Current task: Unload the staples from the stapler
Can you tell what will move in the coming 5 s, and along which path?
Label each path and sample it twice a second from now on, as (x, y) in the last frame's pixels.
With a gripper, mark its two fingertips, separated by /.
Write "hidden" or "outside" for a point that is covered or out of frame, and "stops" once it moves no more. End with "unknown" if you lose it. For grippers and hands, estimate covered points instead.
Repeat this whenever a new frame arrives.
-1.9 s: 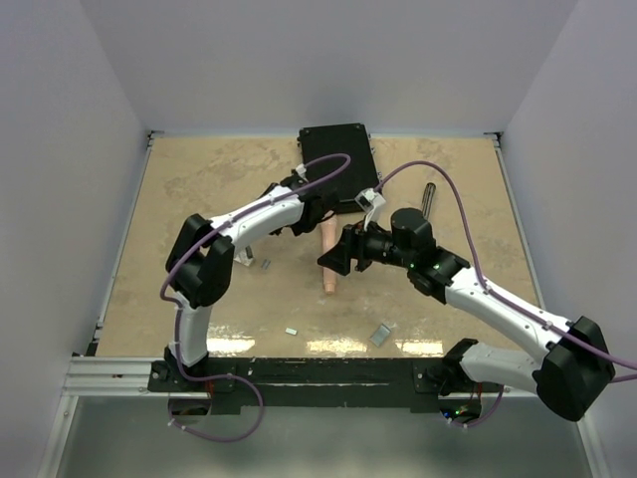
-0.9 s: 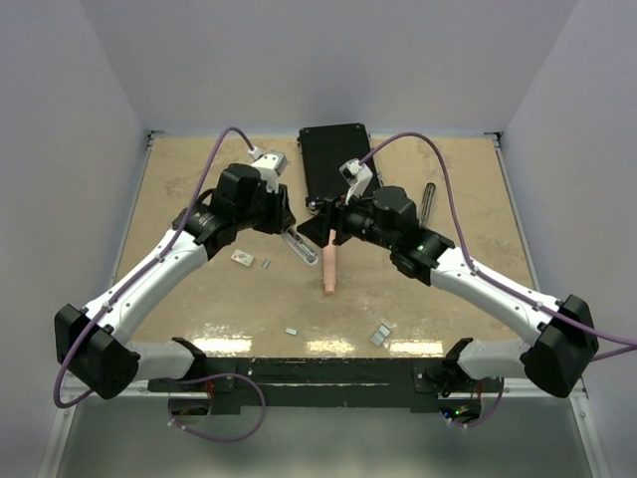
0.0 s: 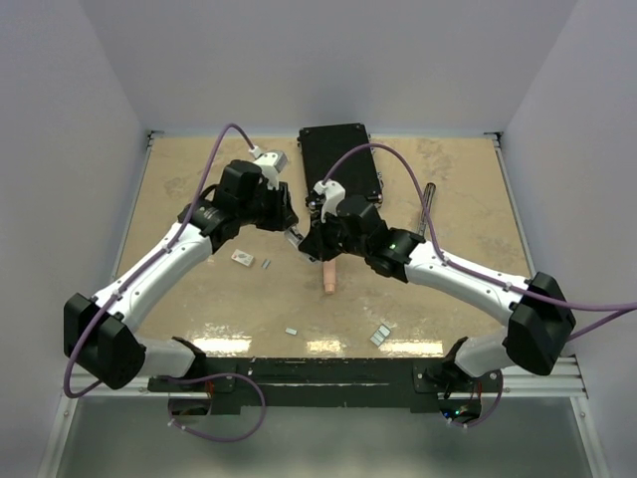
light blue and silver stapler: (296, 237) (299, 237) (314, 218) hidden (404, 212) stops
robot's left gripper: (288, 217)/(297, 219) (287, 213)/(306, 217) (280, 197)/(309, 208) (245, 206)/(280, 217) (235, 200)/(271, 210) (234, 200)/(270, 210) (231, 200)/(268, 209) stops
robot's right gripper: (303, 245)/(305, 244) (301, 248)/(304, 246) (316, 235)/(320, 234) (390, 212)/(394, 213) (400, 222)/(404, 223) (397, 222)/(403, 224) (390, 215)/(408, 221) (382, 224)/(408, 231) (390, 270)/(422, 285) (398, 297)/(423, 315) (382, 314)/(407, 330)

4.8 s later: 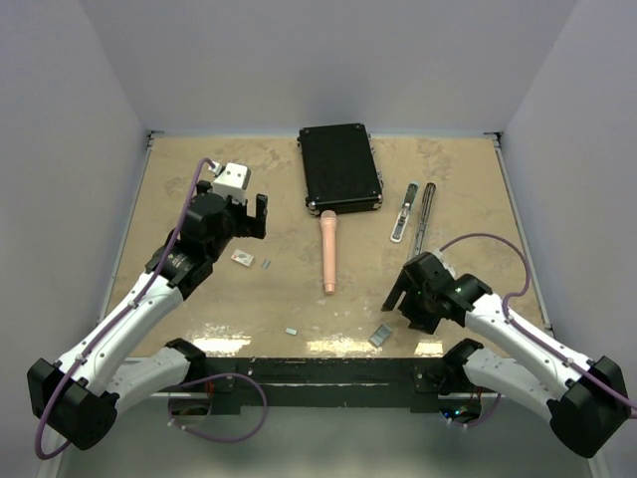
small grey staple tray: (380, 335) (380, 335) (380, 335) (380, 335) (378, 334) (359, 325) (333, 313) (319, 306) stops
robot's left gripper: (228, 201)/(265, 210) (228, 201)/(265, 210) (226, 201)/(264, 209) (226, 200)/(263, 209) (225, 200)/(262, 209) (223, 200)/(261, 208) (221, 199)/(259, 207) (220, 199)/(258, 207) (219, 199)/(257, 207) (218, 201)/(257, 207) (190, 219)/(226, 211)
robot's right gripper: (384, 308)/(409, 324) (376, 316)/(399, 333) (373, 317)/(395, 334) (372, 319)/(394, 337) (363, 321)/(385, 337) (343, 313)/(365, 330) (311, 308)/(335, 321) (301, 297)/(326, 308) (293, 294)/(320, 298) (291, 284)/(318, 280) (276, 294)/(301, 287)

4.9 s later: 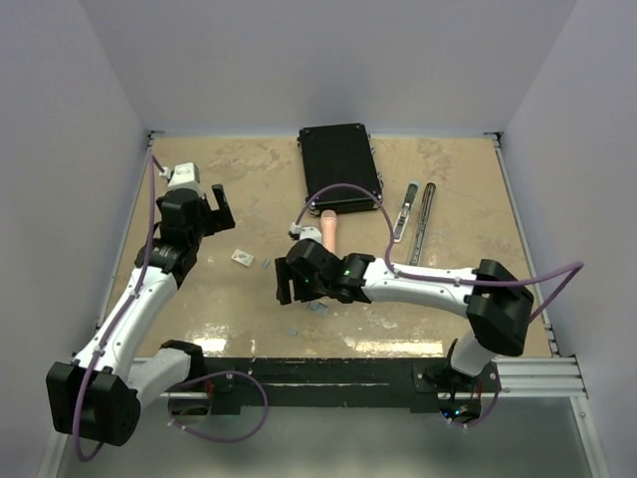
robot's left gripper: (192, 216)/(228, 209) (157, 218)/(195, 203) stops
robot's right gripper: (279, 294)/(305, 288) (259, 274)/(278, 260) (271, 262)/(285, 248) (265, 265)/(277, 251) (262, 263)/(273, 250) (256, 262)/(266, 251) (260, 257)/(264, 253) (274, 261)/(277, 260) (301, 278)/(305, 277) (317, 312)/(321, 311) (321, 314)/(325, 314)

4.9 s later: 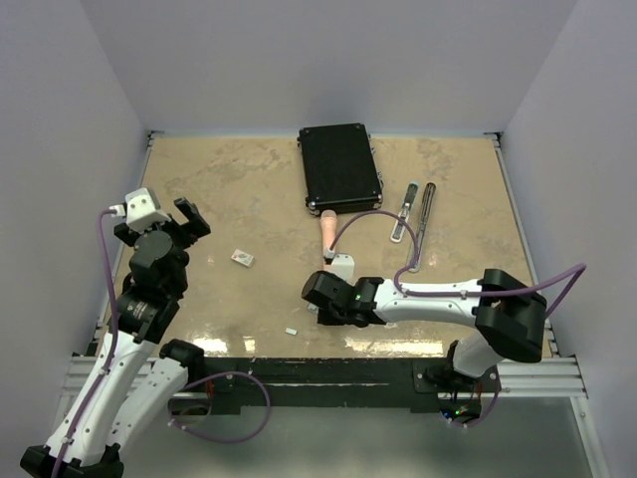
robot's right gripper: (320, 315)/(324, 315) (321, 311)/(326, 312) (317, 307)/(323, 307) (321, 295)/(321, 295) (318, 314)/(318, 314) (318, 317)/(318, 317) (317, 313)/(317, 313) (317, 310)/(317, 310) (316, 309)/(316, 309) (318, 300)/(318, 300) (319, 295)/(319, 295)

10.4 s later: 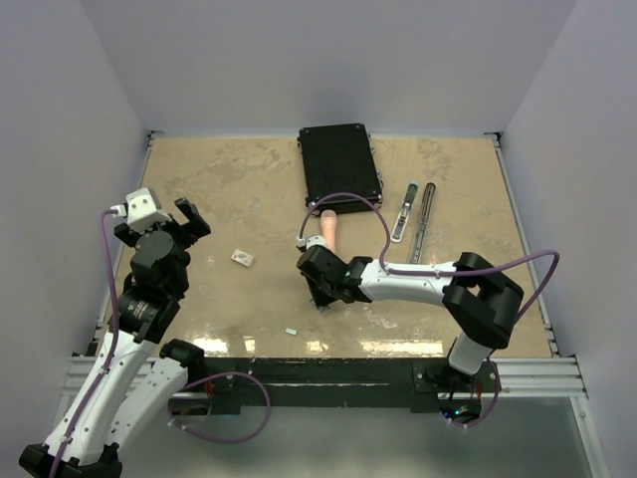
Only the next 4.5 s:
robot's right gripper: (317, 296)/(317, 296) (321, 297)/(321, 297) (313, 300)/(316, 298) (288, 319)/(306, 312) (281, 334)/(301, 334) (279, 332)/(296, 333) (280, 328)/(296, 329) (287, 322)/(301, 322) (286, 321)/(301, 322) (285, 327)/(298, 328)

